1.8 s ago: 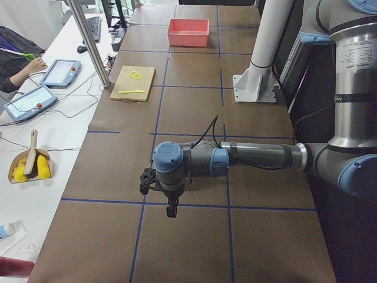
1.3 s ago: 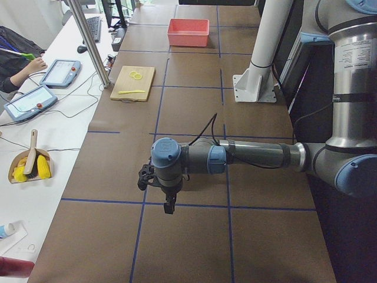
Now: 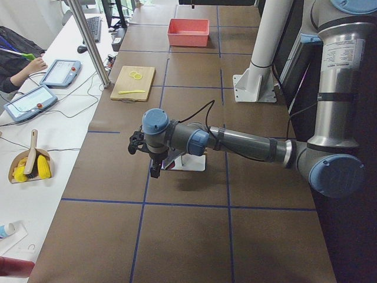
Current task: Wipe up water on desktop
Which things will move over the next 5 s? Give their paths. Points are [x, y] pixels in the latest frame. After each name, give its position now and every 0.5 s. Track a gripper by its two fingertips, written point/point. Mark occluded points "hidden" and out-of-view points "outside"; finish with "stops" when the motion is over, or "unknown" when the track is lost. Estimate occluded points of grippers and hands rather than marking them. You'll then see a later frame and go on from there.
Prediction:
gray and pink cloth: [174, 155] [174, 155] [174, 155] [174, 155] [174, 155] [175, 153] [174, 132] [174, 109] [174, 88] [178, 76] [181, 69]
robot's left gripper: [157, 176]/[163, 157] [165, 160]/[168, 143] [169, 159]/[171, 142] [171, 158]/[173, 144] [172, 152]/[172, 150] [172, 147]/[172, 147] [172, 131]/[172, 131] [167, 105]/[167, 105] [174, 79]/[174, 78] [179, 64]/[179, 64] [180, 59]/[180, 59]
robot's right gripper: [193, 9]/[193, 4] [193, 9]/[193, 4] [193, 9]/[193, 4] [193, 9]/[193, 4] [193, 9]/[193, 4] [193, 9]/[193, 4] [193, 9]/[192, 5] [190, 15]/[186, 11] [186, 25]/[179, 21] [187, 39]/[177, 35] [192, 48]/[180, 44]

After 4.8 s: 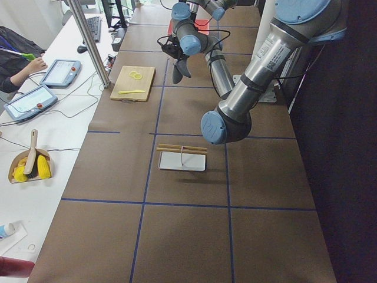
gray and pink cloth: [180, 70] [182, 67] [184, 65] [186, 63] [188, 66] [189, 69] [190, 72] [189, 72] [188, 67] [187, 62] [189, 58]
robot's left gripper: [180, 61]/[179, 61] [182, 59]/[182, 59] [183, 55]/[183, 54] [185, 53]/[185, 53] [186, 53]/[186, 53] [187, 53]/[185, 52] [191, 65]/[184, 56] [189, 85]/[184, 73] [179, 112]/[182, 100] [167, 151]/[174, 136] [160, 197]/[167, 176]
robot's right gripper: [189, 44]/[178, 40] [194, 50]/[182, 46] [196, 52]/[184, 48] [196, 52]/[184, 49] [192, 53]/[190, 53] [191, 53]/[191, 53] [192, 54]/[191, 54] [192, 53]/[192, 53] [191, 48]/[191, 48] [189, 46]/[189, 46] [191, 44]/[191, 44]

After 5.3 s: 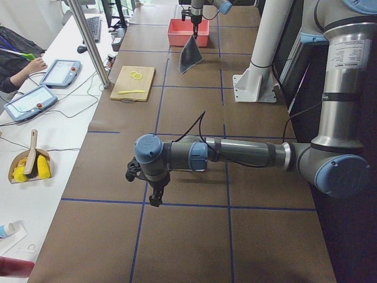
gray and pink cloth: [190, 56] [190, 58] [191, 69] [192, 78] [193, 74] [193, 69] [192, 56] [184, 37] [181, 25] [184, 19] [187, 14]
robot's right gripper: [195, 39]/[195, 39] [196, 46]/[196, 46] [195, 69]/[195, 69] [195, 82]/[195, 82] [195, 74]/[195, 74] [196, 53]/[196, 52] [193, 41]/[193, 41] [186, 26]/[186, 26] [183, 2]/[183, 2] outside outside

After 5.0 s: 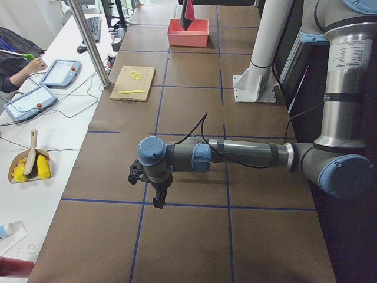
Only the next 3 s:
gray and pink cloth: [187, 14] [189, 24] [190, 31] stops
robot's right gripper: outside outside outside outside [199, 5]/outside stops

